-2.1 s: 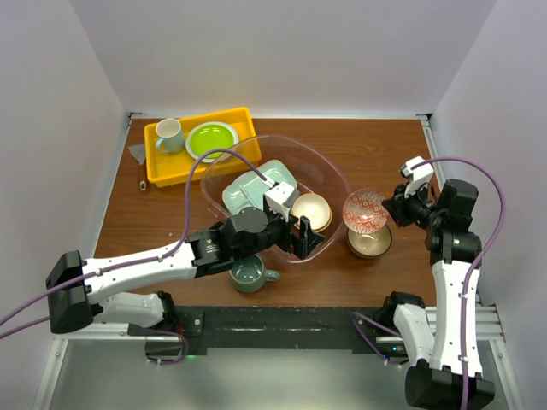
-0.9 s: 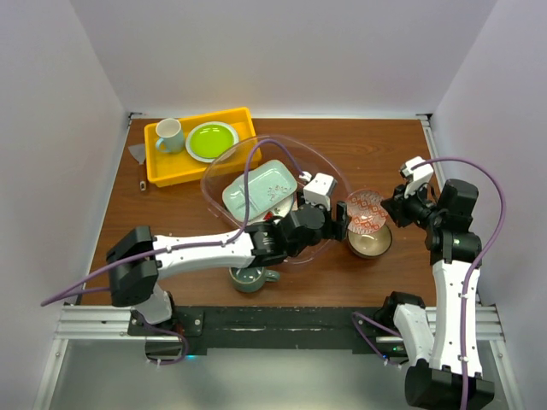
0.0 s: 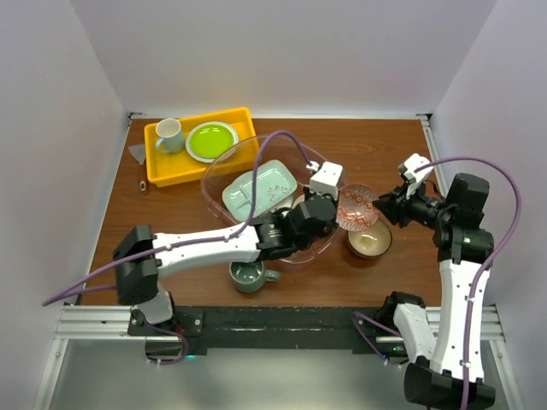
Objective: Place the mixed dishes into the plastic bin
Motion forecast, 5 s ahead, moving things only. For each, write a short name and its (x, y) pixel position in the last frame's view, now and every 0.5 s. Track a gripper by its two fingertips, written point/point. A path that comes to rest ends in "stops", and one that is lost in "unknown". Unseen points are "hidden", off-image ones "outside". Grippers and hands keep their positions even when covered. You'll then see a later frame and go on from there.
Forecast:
red patterned bowl: (356, 208) (312, 186) (290, 192) (288, 199) (288, 202) (288, 204) (291, 205) (293, 208) (294, 209) (295, 211) (296, 213)
robot's left gripper: (336, 197)/(336, 197) (292, 175)/(292, 175) (271, 182)/(272, 182) (270, 189)/(270, 189) (270, 192)/(270, 192) (270, 193)/(271, 193) (274, 195)/(274, 195) (275, 198)/(275, 198) (277, 199)/(277, 199) (278, 200)/(278, 200) (279, 203)/(279, 203)
robot's right gripper: (373, 202)/(378, 197) (360, 217)/(378, 192) (357, 219)/(377, 196) (360, 212)/(383, 193) stops

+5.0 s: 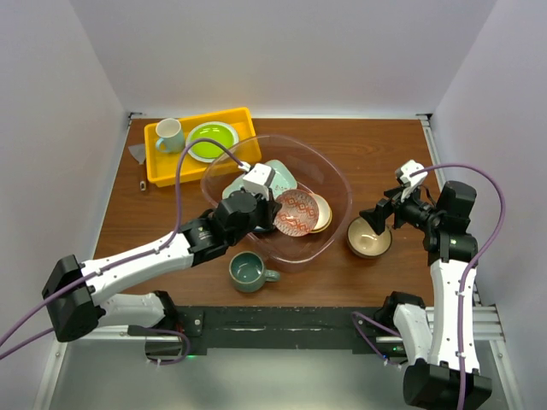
red patterned bowl: (296, 213) (302, 214) (313, 208) stops
beige bowl with dark rim: (369, 237) (369, 237) (369, 237) (369, 237) (369, 237) (369, 237) (369, 237) (369, 237) (370, 237) (371, 235) (377, 221)
robot's left gripper: (279, 203)/(279, 203) (284, 206)/(284, 206) (299, 199)/(299, 199) (296, 202)/(299, 203) (286, 190)/(304, 196) (253, 185)/(282, 196) (236, 196)/(265, 208) (233, 200)/(261, 211) (232, 201)/(260, 213) (231, 201)/(259, 212) (237, 204)/(264, 217)
robot's right gripper: (361, 211)/(384, 193) (361, 211)/(384, 193) (361, 211)/(384, 193) (361, 211)/(383, 193) (361, 211)/(384, 193) (361, 211)/(383, 193) (364, 213)/(386, 198) (368, 221)/(390, 209) (374, 233)/(386, 227) (383, 229)/(384, 229) (394, 211)/(394, 210)

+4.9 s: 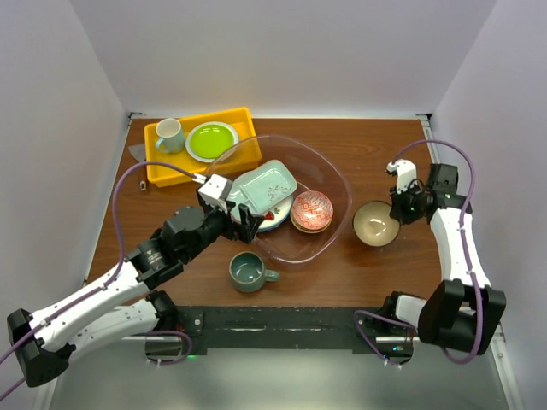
beige bowl with dark rim: (377, 224) (376, 210) (373, 209) (370, 210) (369, 212) (368, 214) (367, 214) stops
robot's left gripper: (235, 203)/(262, 216) (245, 208)/(270, 223) (260, 211)/(282, 227) (272, 215)/(292, 231) (284, 222)/(303, 240) (290, 223)/(310, 242) (292, 225)/(312, 243) (298, 221)/(320, 239) (303, 218)/(327, 235) (313, 217)/(337, 232) (326, 209)/(354, 216)
robot's right gripper: (392, 214)/(393, 214) (395, 195)/(395, 195) (388, 199)/(389, 198) (386, 199)/(386, 198) (384, 200)/(385, 199) (383, 202)/(384, 201) (382, 202)/(383, 201) stops

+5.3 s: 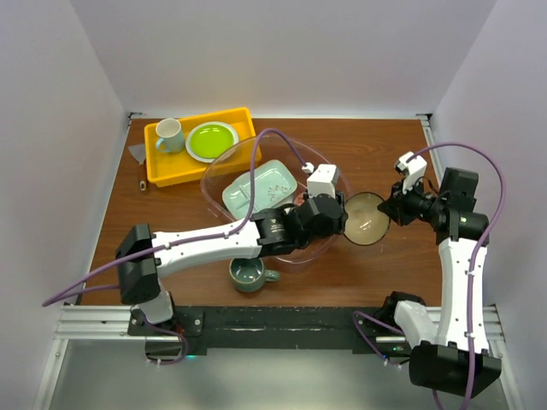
beige bowl with dark rim: (365, 219) (353, 215) (318, 203) (306, 198) (303, 204) (303, 207) (306, 212) (315, 207) stops
robot's left gripper: (333, 211)/(345, 213) (336, 210)/(337, 210) (295, 197)/(296, 197) (286, 190)/(286, 190) (284, 194)/(285, 195) (286, 196)/(286, 196) (289, 202)/(290, 202) (299, 196)/(300, 197) (298, 189)/(306, 192) (270, 169)/(295, 180) (237, 179)/(266, 191)
robot's right gripper: (380, 205)/(381, 205) (378, 206)/(380, 204) (359, 224)/(372, 199) stops

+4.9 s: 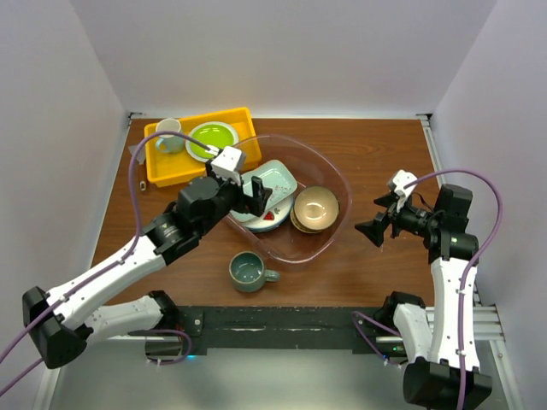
dark teal mug: (250, 272) (250, 272) (250, 272) (250, 272) (250, 272) (250, 272) (250, 272) (250, 272) (249, 271) (244, 269) (239, 272)
robot's left gripper: (241, 177)/(270, 189) (225, 191)/(254, 202) (218, 217)/(246, 225) (218, 234)/(245, 241) (219, 244)/(246, 249) (219, 247)/(246, 251) (220, 249)/(247, 253) (220, 252)/(246, 256) (223, 261)/(236, 262) (223, 268)/(224, 268) (218, 266)/(219, 267)

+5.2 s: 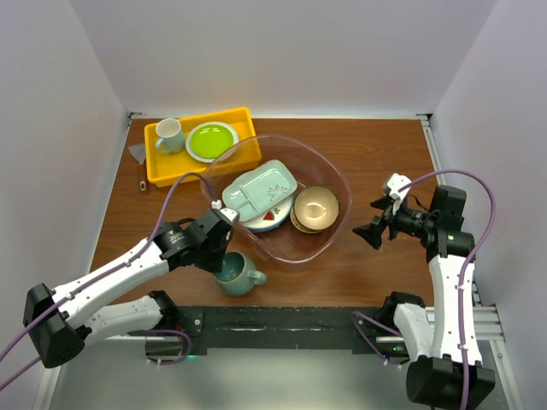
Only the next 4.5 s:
dark teal mug: (237, 273) (248, 278) (260, 266) (273, 244) (282, 226) (284, 224) (284, 228) stops
robot's left gripper: (218, 266)/(219, 266) (234, 268)/(234, 269) (265, 245)/(265, 245) (272, 220)/(273, 221) (272, 211)/(273, 212) (275, 209)/(275, 210) (274, 215)/(274, 215) (272, 218)/(273, 218) stops

